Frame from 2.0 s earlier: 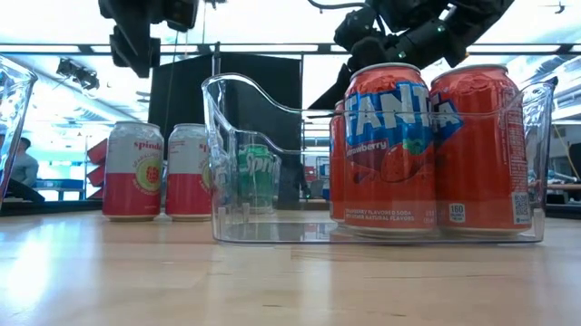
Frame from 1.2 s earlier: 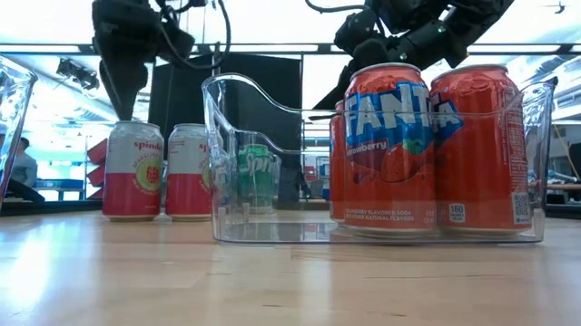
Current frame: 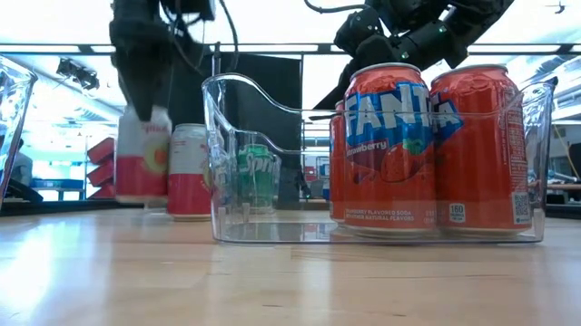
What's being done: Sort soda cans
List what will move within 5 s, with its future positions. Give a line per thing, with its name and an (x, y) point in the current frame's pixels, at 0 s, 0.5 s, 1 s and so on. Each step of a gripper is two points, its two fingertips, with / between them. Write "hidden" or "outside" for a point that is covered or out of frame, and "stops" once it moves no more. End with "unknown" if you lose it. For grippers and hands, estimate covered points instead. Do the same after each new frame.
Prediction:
pink and white Spindrift can: (143, 155) (113, 62) hidden hidden (17, 159) (53, 135) (59, 158) (58, 165) stops
clear plastic bin: (5, 145) (5, 145) (5, 145) (5, 145) (64, 163) (72, 170) stops
robot's left gripper: (144, 129)/(144, 122) (118, 41)/(111, 19) outside outside (15, 119)/(8, 123) (65, 110)/(63, 106) (64, 130)/(70, 131) (62, 132)/(67, 133) (70, 117)/(74, 118) (115, 98)/(125, 95) (204, 104)/(215, 89)
robot's right gripper: (311, 115)/(311, 115) (311, 115)/(311, 115) (310, 113)/(310, 113) (308, 110)/(308, 110) (309, 113)/(309, 113) (311, 115)/(311, 115) (311, 115)/(311, 115) (312, 116)/(312, 116) (311, 116)/(311, 116) (302, 100)/(302, 100) (302, 99)/(302, 102)

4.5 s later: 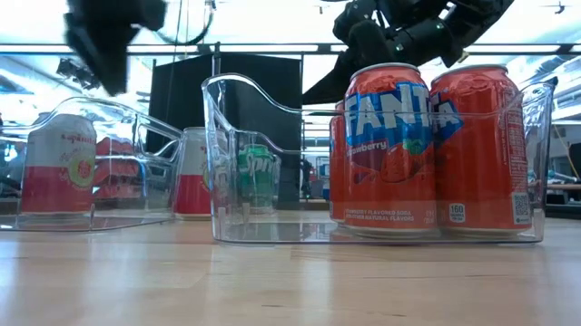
pink and white Spindrift can: (200, 173) (200, 173) (200, 173) (200, 173) (207, 161) (196, 106) (117, 58) (32, 78) (2, 125) (0, 159) (0, 159)
robot's left gripper: (115, 98)/(125, 95) (204, 104)/(215, 89) (201, 123)/(220, 99) (195, 146)/(213, 133) (200, 159)/(209, 153) (211, 77)/(212, 65) (143, 37)/(140, 12) (18, 64)/(30, 48) outside/(2, 95) outside outside
robot's right gripper: (302, 100)/(302, 100) (302, 99)/(302, 102) (302, 100)/(303, 103) (304, 103)/(304, 106) (306, 106)/(306, 109) stops

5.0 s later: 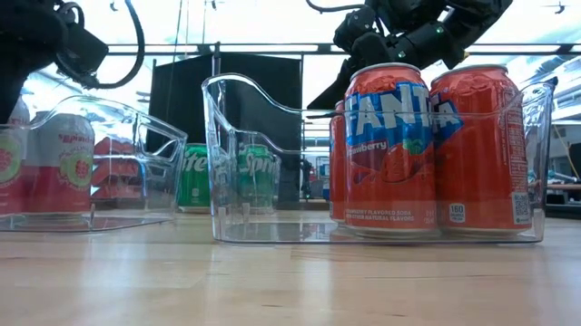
robot's left gripper: outside outside outside (26, 85)/(21, 66) (209, 36)/outside (265, 5)/outside (265, 5)/outside (265, 5)/outside (257, 16)/outside (231, 35)/(231, 34) (177, 5)/(177, 5)
robot's right gripper: (308, 110)/(308, 112) (307, 108)/(307, 111) (307, 107)/(306, 110) (310, 98)/(310, 101) (367, 92)/(367, 92) (510, 68)/(496, 86) outside outside outside outside outside

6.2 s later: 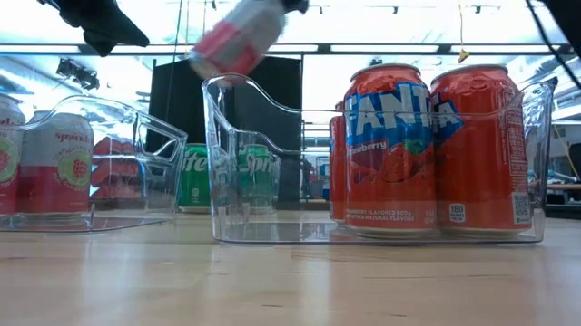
pink and white Spindrift can: (55, 168) (55, 168) (83, 168) (93, 167) (122, 168) (131, 168) stops
pink and white Spindrift can: (0, 159) (0, 159) (10, 157) (16, 157) (50, 159) (62, 159) (65, 159) (66, 160) (67, 160) stops
pink and white Spindrift can: (239, 38) (183, 79) (221, 96) (188, 81) (225, 114) (224, 122) (207, 153) (173, 173) (148, 189) (161, 189) (170, 189)
clear plastic bin: (74, 172) (74, 172) (93, 171) (101, 171) (120, 172) (127, 173) stops
clear plastic bin: (379, 169) (379, 169) (379, 169) (379, 169) (384, 170) (397, 170) stops
red Fanta can: (389, 150) (389, 150) (389, 150) (389, 150) (394, 151) (404, 151) stops
red Fanta can: (478, 151) (478, 151) (478, 151) (478, 151) (484, 150) (497, 150) stops
red Fanta can: (362, 163) (362, 163) (362, 163) (362, 163) (366, 163) (376, 163) stops
robot's left gripper: (149, 45)/(149, 45) (154, 38)/(154, 38) (156, 37)/(156, 37) (157, 36)/(157, 36) (164, 54)/(164, 54) (182, 97)/(182, 97) (193, 123)/(193, 123) (194, 133)/(194, 133) (134, 109)/(134, 109) (79, 137)/(79, 137) (109, 104)/(109, 104)
robot's right gripper: outside/(261, 17) (202, 33)/(206, 49) (251, 62)/(250, 75) (219, 48)/(220, 60) (263, 86)/(261, 94) (254, 79)/(253, 87) (237, 72)/(238, 80) (231, 80)/(231, 85) (240, 51)/(238, 60) (236, 111)/(236, 111) (243, 150)/(243, 150)

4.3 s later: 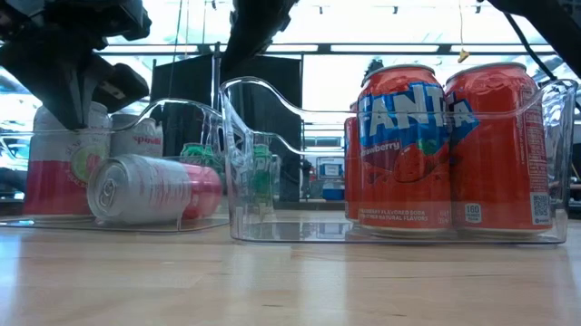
pink and white Spindrift can: (132, 168) (133, 168) (133, 168) (139, 168) (140, 168) (141, 168) (144, 168) (143, 168) (139, 168) (138, 168) (132, 168)
pink and white Spindrift can: (154, 189) (171, 189) (170, 189) (172, 189) (169, 189) stops
robot's left gripper: (78, 130)/(78, 130) (85, 127)/(85, 127) (120, 86)/(119, 86) (128, 161)/(128, 161) (126, 142)/(126, 142) (136, 157)/(136, 157) (161, 132)/(161, 132) (185, 151)/(185, 151) (184, 159)/(184, 159) (192, 166)/(192, 166) (173, 190)/(173, 190)
robot's right gripper: (227, 64)/(226, 66) (248, 150)/(248, 150) (240, 148)/(240, 148) (236, 146)/(237, 146) (235, 145)/(235, 145) (234, 144)/(234, 144) (234, 144)/(234, 144) (235, 144)/(235, 144) (243, 147)/(243, 147) (298, 91)/(298, 91) (318, 31)/(318, 31)

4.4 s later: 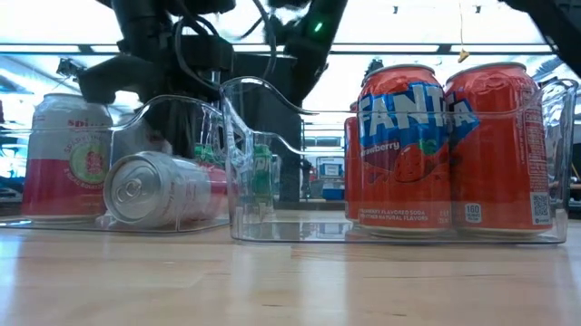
pink and white Spindrift can: (139, 168) (133, 168) (128, 168) (123, 168) (113, 167) stops
pink and white Spindrift can: (66, 158) (63, 159) (60, 159) (57, 159) (49, 160) (47, 160) (47, 160) (47, 160) (53, 161) (59, 162) (62, 162)
pink and white Spindrift can: (168, 189) (166, 189) (163, 189) (162, 189) (151, 190) (149, 190) (148, 190) (147, 190) (158, 190) (171, 189) (176, 178)
clear plastic bin: (123, 172) (121, 172) (119, 172) (118, 172) (111, 172) (110, 172) (110, 172) (110, 172) (113, 173) (117, 174) (119, 175)
robot's left gripper: (193, 160)/(193, 160) (181, 188)/(181, 188) (158, 184)/(158, 184) (168, 177)/(168, 177) (137, 193)/(137, 193) (137, 148)/(137, 148) (89, 141)/(89, 141) (71, 169)/(71, 169) (86, 181)/(86, 181) (108, 186)/(108, 186) (133, 155)/(133, 155)
robot's right gripper: (289, 112)/(289, 112) (317, 34)/(317, 34) (322, 49)/(322, 49) (321, 63)/(321, 63) (318, 61)/(318, 61) (297, 76)/(297, 76) (276, 102)/(276, 102) (269, 121)/(269, 121) (245, 155)/(245, 155) stops

